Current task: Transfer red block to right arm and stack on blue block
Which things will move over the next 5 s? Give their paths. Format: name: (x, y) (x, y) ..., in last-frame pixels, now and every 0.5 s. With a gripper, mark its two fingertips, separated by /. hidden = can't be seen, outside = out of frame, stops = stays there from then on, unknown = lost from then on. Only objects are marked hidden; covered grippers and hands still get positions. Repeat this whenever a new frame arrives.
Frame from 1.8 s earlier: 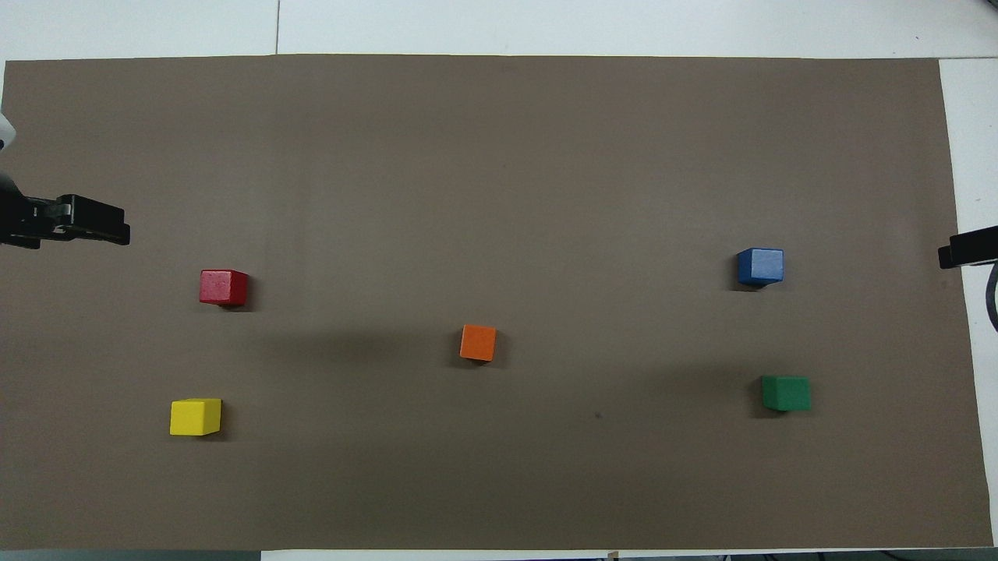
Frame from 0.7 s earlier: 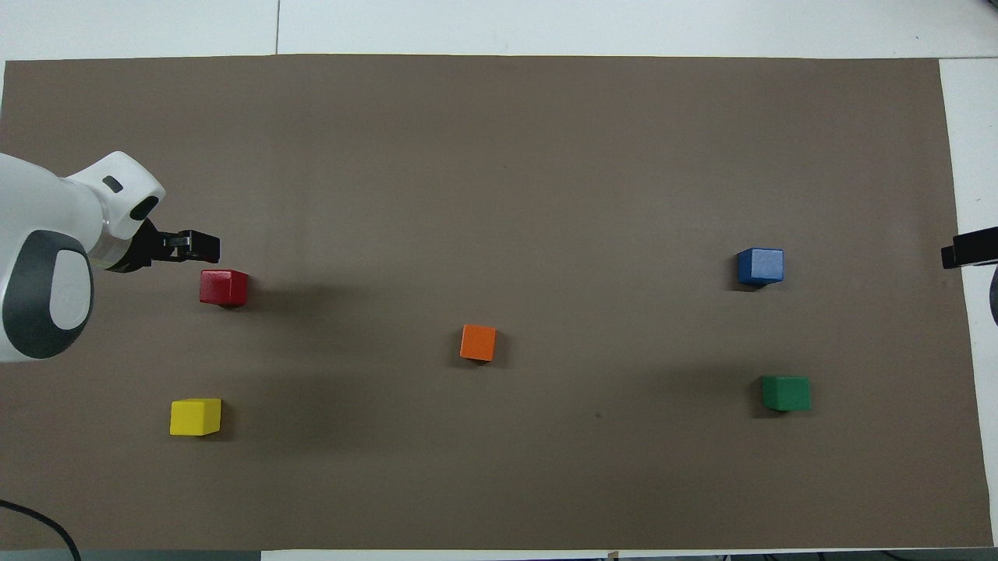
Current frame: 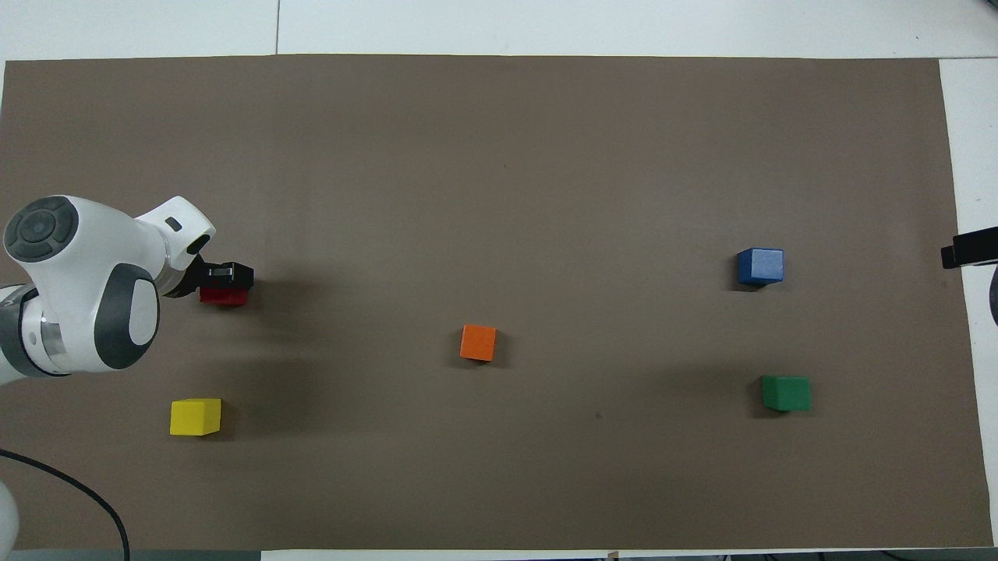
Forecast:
red block: (223, 287) (217, 294) (265, 309) (318, 325) (379, 341) (400, 340) (398, 335) (398, 335) (398, 335) (409, 343) (429, 360)
robot's left gripper: (242, 279)/(191, 281) (234, 283)/(202, 291) (251, 263)/(217, 291) (340, 302)/(319, 358) (405, 320)/(400, 374) (406, 305)/(411, 359) (404, 303)/(410, 356) (403, 302)/(409, 355) (403, 301)/(409, 354) (406, 303)/(412, 356) (443, 333)/(448, 386)
robot's right gripper: outside/(953, 256) outside/(953, 256) (995, 258)/(919, 261) (920, 284)/(878, 281) (854, 306)/(852, 307) (793, 325)/(822, 327) (735, 348)/(787, 356) (642, 366)/(708, 370) (544, 362)/(611, 362) (475, 366)/(537, 366) (432, 361)/(487, 362)

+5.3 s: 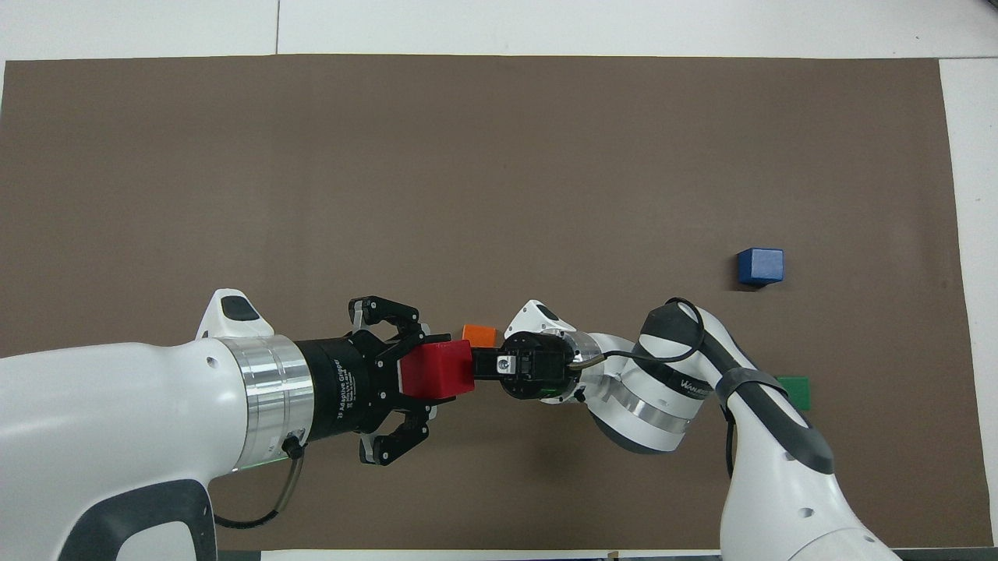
red block: (437, 369) (437, 371) (437, 372) (437, 368) (445, 347) (484, 316) (552, 331) (690, 302) (807, 289) (803, 279) (790, 268)
robot's left gripper: (443, 339)/(448, 390) (444, 339)/(449, 390) (444, 340)/(449, 392) (425, 318)/(433, 408) (328, 280)/(332, 370) (255, 230)/(232, 305) (206, 200)/(139, 238) (174, 180)/(95, 199) (182, 221)/(101, 235) (162, 229)/(78, 236) (139, 252)/(54, 261)
robot's right gripper: (414, 362)/(474, 364) (405, 368)/(458, 369) (407, 370)/(445, 371) (406, 371)/(444, 371) (408, 342)/(441, 341) (451, 319)/(469, 311) (534, 336)/(522, 334) (694, 295)/(662, 302) (824, 287)/(782, 297) (820, 279)/(780, 280) (807, 264)/(769, 263)

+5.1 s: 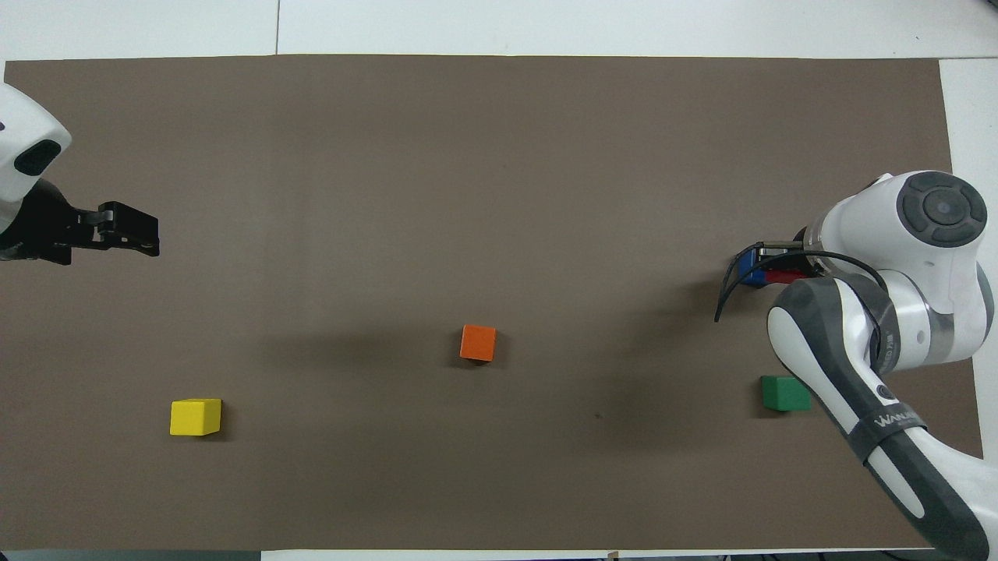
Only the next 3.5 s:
robot's left gripper: (146, 244)/(62, 253) (163, 247)/(82, 254) (179, 242)/(101, 251) (185, 241)/(107, 249) (179, 239)/(99, 248) (171, 234)/(90, 242) stops
robot's right gripper: (803, 263)/(765, 261) (789, 260)/(752, 258) (789, 260)/(753, 258) (805, 261)/(746, 257) (851, 222)/(782, 219) (945, 227)/(860, 239) outside/(943, 252) outside/(961, 264)

